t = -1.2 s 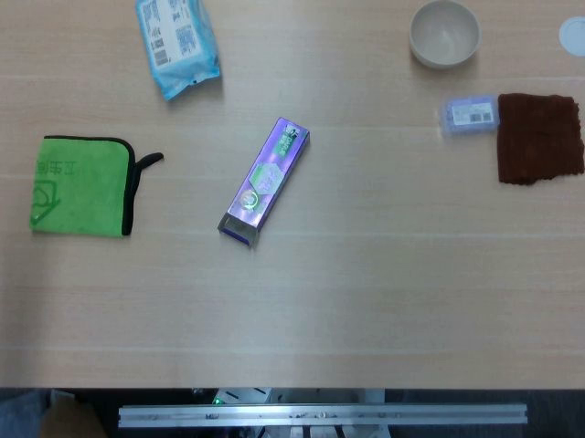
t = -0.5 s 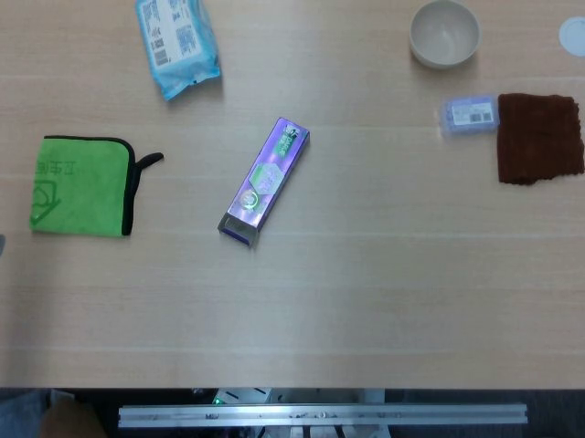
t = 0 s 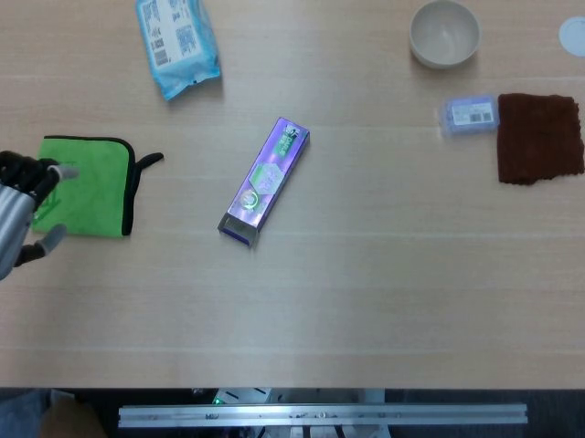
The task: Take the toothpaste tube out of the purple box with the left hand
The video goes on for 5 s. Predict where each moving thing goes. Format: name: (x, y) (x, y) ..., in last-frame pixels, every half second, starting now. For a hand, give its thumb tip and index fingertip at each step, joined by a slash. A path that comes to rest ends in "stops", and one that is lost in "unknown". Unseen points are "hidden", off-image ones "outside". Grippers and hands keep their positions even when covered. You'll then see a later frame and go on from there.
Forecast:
purple toothpaste box: (265, 181) (265, 181) (265, 181) (265, 181) (265, 181) (265, 180) (258, 179) (249, 178) (249, 178) (248, 181) (244, 188)
left robot hand: (63, 228)/(76, 172) (149, 231)/(183, 182) (188, 224)/(232, 173) (236, 241)/(273, 183) (284, 249)/(309, 187) (299, 236)/(310, 177) (270, 215)/(281, 156) (229, 194)/(244, 130) (215, 178)/(259, 137) (216, 184)/(258, 150) (218, 192)/(255, 159)

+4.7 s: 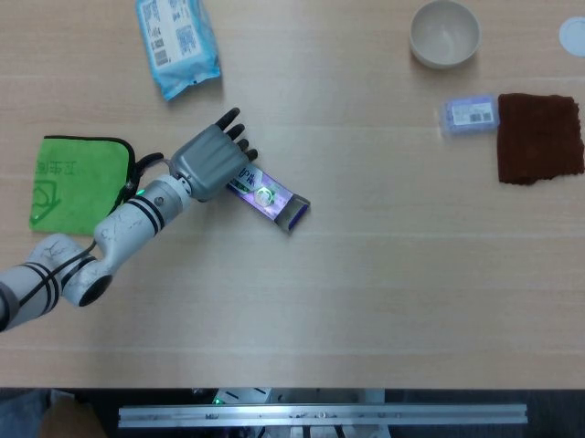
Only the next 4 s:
purple toothpaste box: (247, 183) (237, 185) (207, 162) (189, 154) (190, 156) (193, 158) (207, 182) (224, 221) (229, 233)
toothpaste tube with white cap: hidden hidden hidden (215, 171) (259, 193) (297, 209) (314, 214) stops
left robot hand: (217, 188)/(255, 155) (213, 190)/(250, 155) (189, 176)/(226, 137) (181, 173)/(215, 137) (189, 178)/(222, 142) (193, 180)/(225, 144) (196, 198)/(231, 161) (201, 222)/(241, 185) (172, 208)/(213, 150)

